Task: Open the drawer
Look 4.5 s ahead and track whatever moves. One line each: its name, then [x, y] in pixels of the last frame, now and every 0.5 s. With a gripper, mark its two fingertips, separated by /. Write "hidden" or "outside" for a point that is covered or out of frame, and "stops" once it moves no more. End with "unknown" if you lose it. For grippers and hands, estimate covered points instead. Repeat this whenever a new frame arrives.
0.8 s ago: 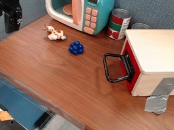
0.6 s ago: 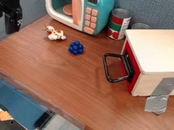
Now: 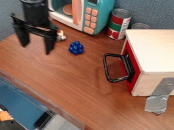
wooden drawer with red front and black handle: [148, 66] [148, 66] [148, 66] [148, 66] [147, 66] [142, 66] [126, 65] [112, 66] [107, 68] [108, 69]
red and white toy sushi: hidden hidden hidden hidden hidden hidden [126, 58] [111, 59] [106, 60] [107, 61]
blue cloth: hidden hidden hidden hidden hidden hidden [134, 60] [119, 61] [114, 61] [114, 62]
black robot gripper: [24, 47]/[48, 54] [56, 57]/[79, 61] [75, 63]/[98, 65] [94, 69]/[117, 69] [98, 74]/[113, 75] [95, 79]/[102, 79] [79, 77]/[85, 78] [64, 79]/[70, 79] [58, 82]/[65, 83] [59, 84]/[66, 85]

